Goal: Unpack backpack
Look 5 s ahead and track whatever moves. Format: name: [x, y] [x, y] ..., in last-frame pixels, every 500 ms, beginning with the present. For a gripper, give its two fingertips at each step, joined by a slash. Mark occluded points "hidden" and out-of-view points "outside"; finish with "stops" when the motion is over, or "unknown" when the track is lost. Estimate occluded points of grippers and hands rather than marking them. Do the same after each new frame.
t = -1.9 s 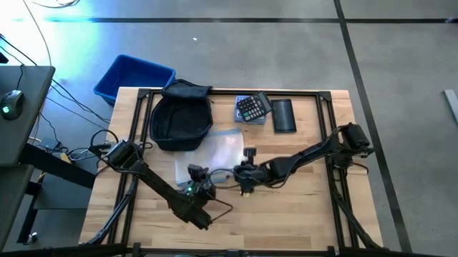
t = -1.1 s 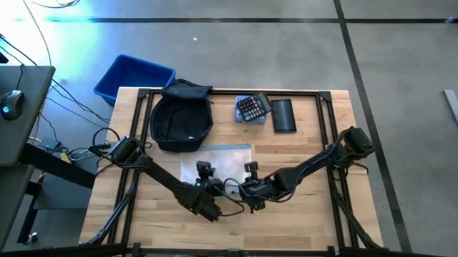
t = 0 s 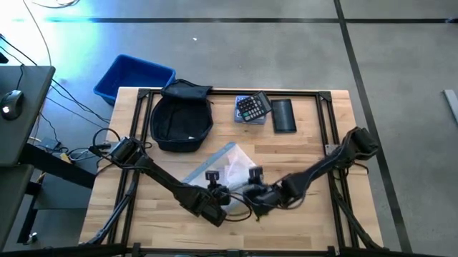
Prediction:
small green packet: hidden hidden hidden hidden [268, 159] [284, 139] [302, 124] [307, 125] stops
small pink and white eraser: [232, 159] [233, 157] [223, 153] [222, 152] [224, 152] [225, 152] stops
robot's right gripper: [245, 195]/[244, 185] [246, 185]/[247, 176] [245, 176]/[247, 165] [246, 172]/[246, 172] [261, 191]/[261, 191] [288, 130]/[288, 130] [301, 122]/[304, 121] [259, 166]/[262, 156] [234, 192]/[234, 183] [227, 172]/[227, 171] [243, 177]/[243, 177]

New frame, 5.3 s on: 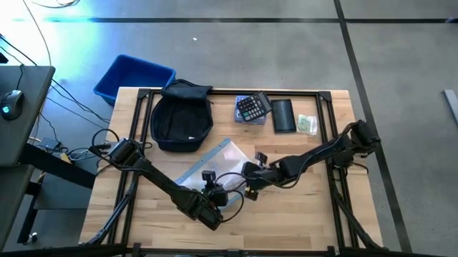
small pink and white eraser: [229, 156] [229, 157] [226, 155] [222, 154] [219, 153] [223, 154] [224, 154] [222, 153] stops
robot's right gripper: [242, 177]/[243, 175] [235, 197]/[241, 183] [232, 198]/[238, 185] [236, 173]/[244, 162] [231, 173]/[239, 163] [244, 184]/[250, 171] [234, 182]/[240, 168] [233, 174]/[240, 161] [236, 185]/[241, 171] [233, 180]/[239, 167] [233, 176]/[240, 160]

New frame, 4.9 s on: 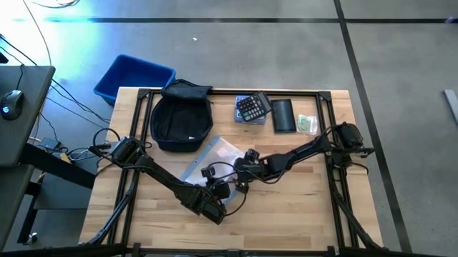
translucent zip pouch with blue trim: [213, 171] [209, 170] [208, 170] [212, 170] [216, 171] [216, 171] [216, 171] [217, 178] [211, 182] [209, 182] [205, 186]
small pink packet: hidden hidden hidden hidden [281, 146] [303, 123] [308, 131] stops
small pink and white eraser: [221, 153] [217, 151] [215, 151] [219, 152] [223, 154] [223, 154] [223, 154] [228, 161] [221, 163] [218, 164] [211, 169]
robot's left gripper: [224, 183]/[224, 183] [223, 182]/[223, 182] [223, 183]/[223, 183] [222, 183]/[222, 183] [222, 183]/[222, 183] [222, 183]/[222, 183] [222, 183]/[222, 183] [223, 187]/[223, 187] [221, 194]/[221, 194] [221, 196]/[221, 197] [212, 194]/[214, 201]
robot's right gripper: [233, 178]/[239, 161] [233, 170]/[240, 155] [233, 170]/[238, 159] [257, 198]/[258, 184] [284, 157]/[293, 148] [296, 129]/[309, 128] [269, 142]/[280, 134] [245, 211]/[241, 195] [223, 189]/[228, 177] [219, 191]/[224, 180] [221, 192]/[226, 181]

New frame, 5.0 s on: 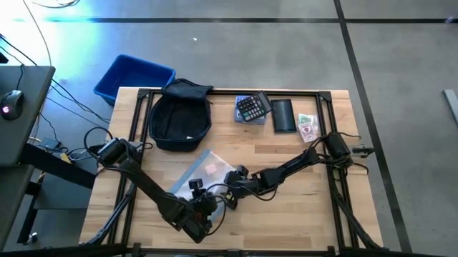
translucent zip pouch with blue trim: [205, 186] [205, 188] [205, 190] [205, 191] [207, 191] [208, 191] [208, 192] [208, 192] [208, 192] [208, 192] [215, 192]
purple correction tape: hidden hidden hidden hidden hidden hidden [273, 153] [278, 139] [271, 140] stops
robot's left gripper: [212, 194]/[214, 201] [230, 203]/[231, 214] [192, 175]/[195, 181] [202, 177]/[203, 181] [205, 178]/[206, 182] [195, 174]/[196, 178] [195, 175]/[197, 179] [197, 177]/[198, 181] [198, 178]/[199, 182] [187, 180]/[188, 184] [198, 186]/[199, 190]
robot's right gripper: [221, 192]/[226, 181] [222, 192]/[227, 180] [220, 196]/[223, 184] [216, 195]/[219, 182] [216, 186]/[217, 182] [233, 186]/[233, 186] [275, 172]/[275, 171] [280, 140]/[280, 140] [271, 146]/[274, 142] [251, 175]/[255, 165] [233, 197]/[232, 186]

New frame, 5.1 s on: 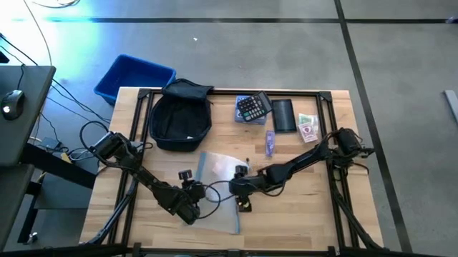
robot's left gripper: [198, 185]/[199, 189] [199, 184]/[200, 188] [206, 186]/[206, 190] [204, 185]/[205, 190] [193, 180]/[194, 184] [193, 179]/[194, 183] [193, 179]/[194, 183] [195, 180]/[196, 184] [201, 185]/[201, 189] [202, 186]/[202, 186] [209, 193]/[209, 193]
robot's right gripper: [230, 199]/[229, 187] [223, 199]/[223, 187] [216, 198]/[216, 186] [218, 194]/[218, 192] [228, 198]/[228, 198] [229, 203]/[229, 203] [231, 216]/[231, 215] [213, 202]/[213, 196] [213, 211]/[211, 199] [216, 205]/[216, 194] [215, 198]/[216, 184]

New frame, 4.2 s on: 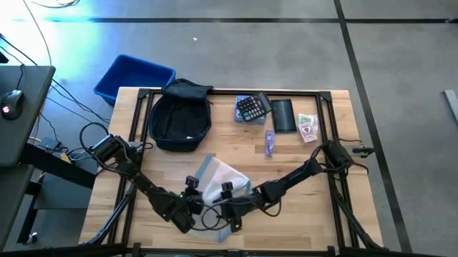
small pink and white eraser: [220, 173] [220, 172] [220, 170] [220, 168] hidden hidden hidden hidden hidden [290, 127] [290, 127]
robot's left gripper: [202, 192]/[202, 193] [207, 188]/[207, 188] [209, 193]/[209, 193] [203, 190]/[203, 190] [203, 190]/[203, 190] [202, 191]/[202, 191] [203, 192]/[203, 192] [205, 193]/[205, 193] [196, 166]/[196, 166] [216, 181]/[216, 181] [200, 167]/[200, 167]
robot's right gripper: [214, 215]/[212, 203] [214, 200]/[215, 189] [220, 203]/[220, 189] [226, 208]/[225, 196] [239, 193]/[239, 189] [273, 139]/[276, 136] [286, 126]/[292, 124] [278, 125]/[286, 121] [247, 166]/[251, 157] [241, 170]/[244, 162] [244, 196]/[243, 187]

